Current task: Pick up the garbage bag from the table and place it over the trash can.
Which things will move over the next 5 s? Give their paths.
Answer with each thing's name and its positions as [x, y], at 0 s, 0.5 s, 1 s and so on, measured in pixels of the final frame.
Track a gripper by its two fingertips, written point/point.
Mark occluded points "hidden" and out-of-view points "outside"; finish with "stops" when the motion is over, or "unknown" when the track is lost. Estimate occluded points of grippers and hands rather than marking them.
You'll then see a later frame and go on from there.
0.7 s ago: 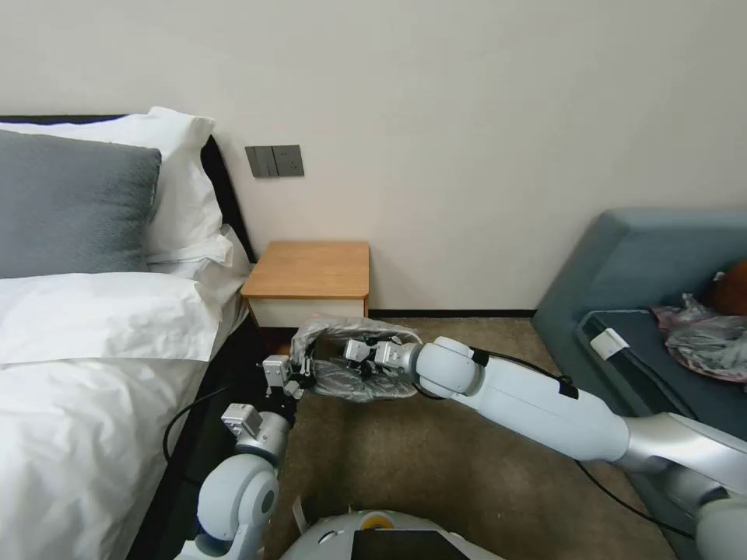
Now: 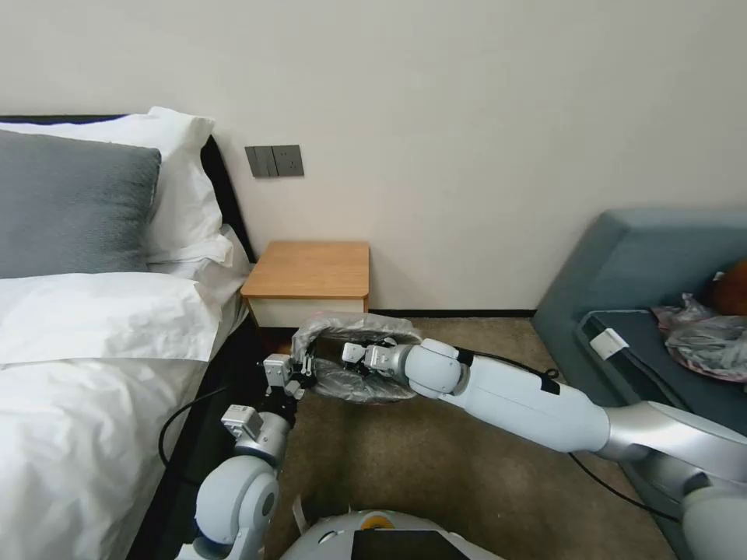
small trash can: [354, 365] [351, 367] [349, 369] [347, 371] [352, 382] [352, 398] [356, 417] [363, 428] stops
gray plastic garbage bag: [355, 358] [352, 361] [350, 363] [348, 365] [353, 376] [352, 392] [357, 412] [364, 423] stops
robot's left gripper: [313, 336]/[315, 336] [313, 335]/[315, 335] [305, 337]/[306, 337] [304, 349]/[306, 348] [310, 358]/[312, 358] [303, 380]/[305, 380] [315, 404]/[316, 403] [326, 414]/[327, 414] [328, 416]/[335, 415] [313, 415]/[340, 410] [293, 401]/[331, 396]
robot's right gripper: [341, 354]/[341, 354] [342, 351]/[342, 351] [339, 350]/[339, 350] [343, 356]/[343, 357] [352, 367]/[352, 367] [387, 320]/[374, 331] [441, 320]/[399, 338] [449, 322]/[401, 340] [451, 321]/[402, 339] [447, 322]/[400, 339] [453, 327]/[405, 341]

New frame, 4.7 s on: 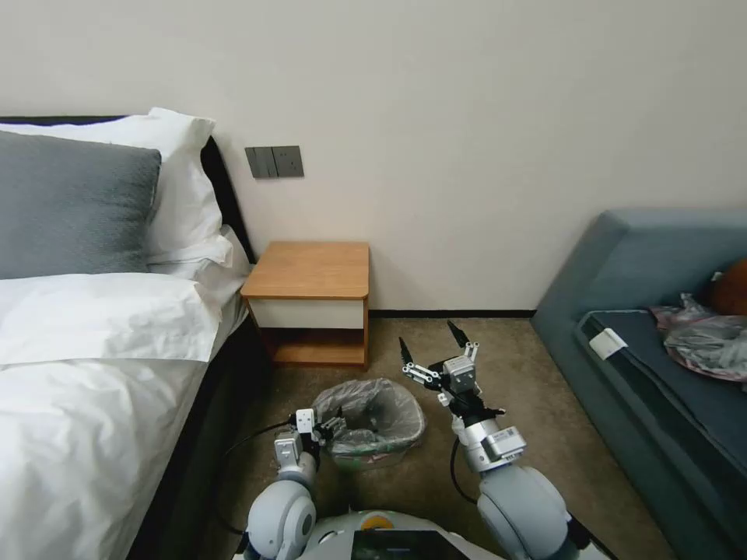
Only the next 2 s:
robot's left gripper: [307, 412]/[341, 407] [279, 390]/[318, 386] [251, 381]/[297, 378] [243, 411]/[292, 407] [252, 400]/[301, 399]
robot's right gripper: [447, 324]/[400, 340] [461, 332]/[413, 344] [493, 379]/[444, 383] [533, 415]/[479, 413] [557, 392]/[498, 391]

